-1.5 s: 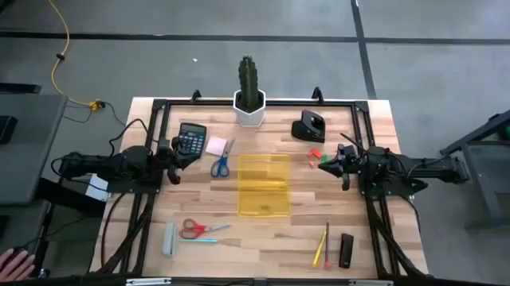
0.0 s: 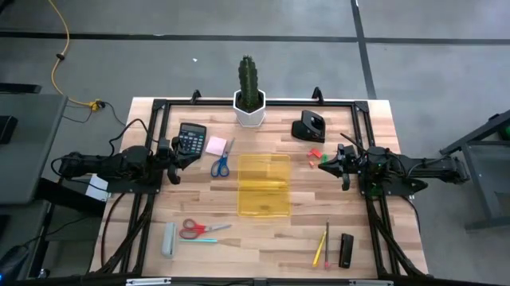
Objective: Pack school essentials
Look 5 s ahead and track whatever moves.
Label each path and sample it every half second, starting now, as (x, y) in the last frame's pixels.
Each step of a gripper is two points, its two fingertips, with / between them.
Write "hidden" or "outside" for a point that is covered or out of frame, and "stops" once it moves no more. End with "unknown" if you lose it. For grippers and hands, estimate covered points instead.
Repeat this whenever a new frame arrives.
robot's left gripper: (201, 156)/(201, 156) (201, 156)/(201, 156) (201, 156)/(201, 156) (201, 156)/(201, 156) (201, 156)/(201, 156) (200, 156)/(200, 156) (201, 156)/(201, 156) (200, 156)/(200, 156) (190, 139)/(190, 139) (200, 138)/(200, 138) (202, 139)/(202, 139)
robot's right gripper: (317, 167)/(317, 167) (317, 167)/(317, 167) (317, 167)/(317, 167) (317, 167)/(317, 167) (317, 167)/(317, 167) (317, 167)/(317, 167) (317, 167)/(317, 167) (345, 121)/(345, 121) (333, 119)/(333, 119) (309, 125)/(309, 125) (317, 158)/(322, 155)

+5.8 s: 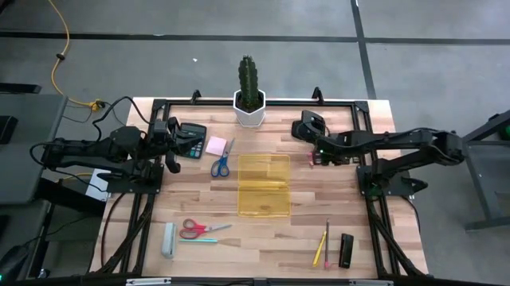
green eraser: hidden hidden hidden hidden hidden (282, 132) (273, 136) (266, 144) (261, 156) (262, 160) (262, 160)
robot's left gripper: (203, 139)/(203, 139) (203, 139)/(203, 139) (203, 139)/(203, 139) (203, 139)/(203, 139) (204, 135)/(204, 135) (218, 140)/(218, 140) (220, 140)/(220, 140) (243, 148)/(245, 153) (254, 149)/(257, 151) (259, 157)/(262, 158) (260, 158)/(262, 158)
robot's right gripper: (325, 161)/(335, 161) (319, 160)/(328, 161) (322, 162)/(328, 162) (329, 160)/(331, 160) (299, 137)/(300, 137) (280, 137)/(280, 135) (276, 138)/(276, 136) (266, 148)/(266, 146) (262, 158)/(262, 156) (263, 162)/(264, 160) (263, 163)/(264, 161)

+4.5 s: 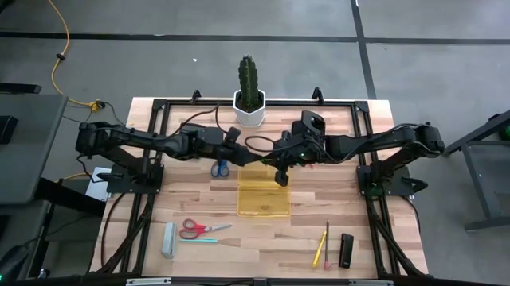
green eraser: (262, 160) (262, 160) (255, 150) (243, 133) (242, 136) (253, 156) (260, 164) (260, 163) hidden hidden (259, 165)
robot's left gripper: (259, 157)/(262, 158) (260, 158)/(262, 158) (261, 160)/(262, 160) (243, 133)/(243, 133) (237, 135)/(237, 135) (255, 156)/(255, 156) (258, 166)/(258, 166) (258, 155)/(258, 155) (258, 151)/(261, 157) (244, 129)/(247, 137) (226, 130)/(226, 139)
robot's right gripper: (263, 162)/(264, 160) (263, 163)/(264, 161) (264, 162)/(265, 159) (279, 146)/(284, 134) (282, 127)/(286, 115) (294, 124)/(295, 114) (297, 122)/(300, 113) stops

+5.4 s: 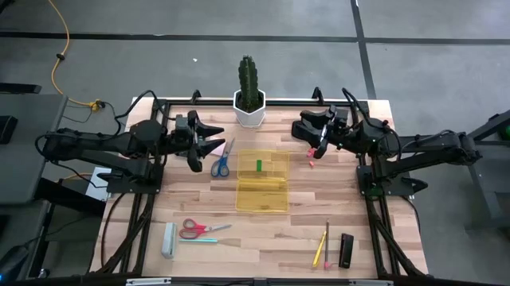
blue-handled scissors: (222, 162) (222, 162) (222, 162) (222, 161) hidden (217, 157) (224, 134) (233, 136) (246, 153) (257, 163) (262, 161)
robot's left gripper: (224, 130)/(225, 140) (217, 137)/(222, 142) (207, 164)/(214, 167) (210, 167)/(217, 169) (211, 168)/(215, 170) (207, 165)/(207, 165) (215, 138)/(215, 138) (231, 133)/(231, 133) (241, 140)/(241, 140) (244, 159)/(244, 159) (249, 154)/(249, 154)
robot's right gripper: (295, 126)/(299, 115) (294, 127)/(298, 116) (294, 127)/(299, 116) (294, 126)/(299, 116) (294, 126)/(299, 116) (294, 126)/(299, 116) (294, 126)/(299, 116) (293, 141)/(294, 127) (294, 140)/(295, 126) (297, 132)/(299, 118) (297, 132)/(299, 118)

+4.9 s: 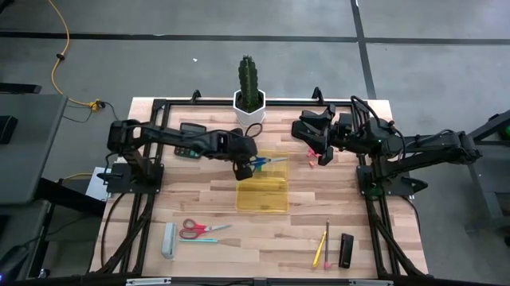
robot's left gripper: (250, 156)/(250, 156) (246, 154)/(246, 154) (244, 152)/(246, 156) (249, 137)/(252, 147) (230, 124)/(230, 135) (215, 124)/(214, 135) (215, 122)/(216, 133) (207, 172)/(208, 181) (190, 206)/(189, 215) (190, 215)/(189, 224) (189, 214)/(188, 219)

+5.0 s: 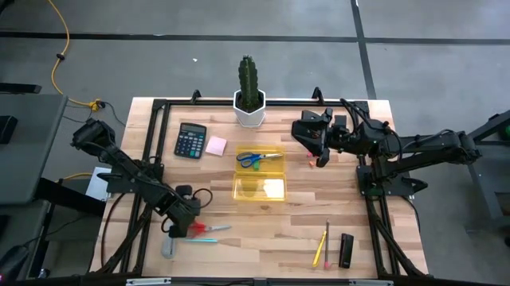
red-handled scissors: (199, 228) (199, 227) (208, 200) (227, 162) (242, 172) (247, 195) (247, 215) stops
robot's left gripper: (189, 214)/(188, 219) (190, 218)/(190, 218) (204, 198)/(204, 198) (227, 136)/(227, 136) (236, 129)/(236, 129) (238, 130)/(238, 130) (238, 131)/(238, 131) (238, 153)/(238, 153) (235, 179)/(237, 186) (227, 195)/(231, 205) (227, 198)/(235, 202)

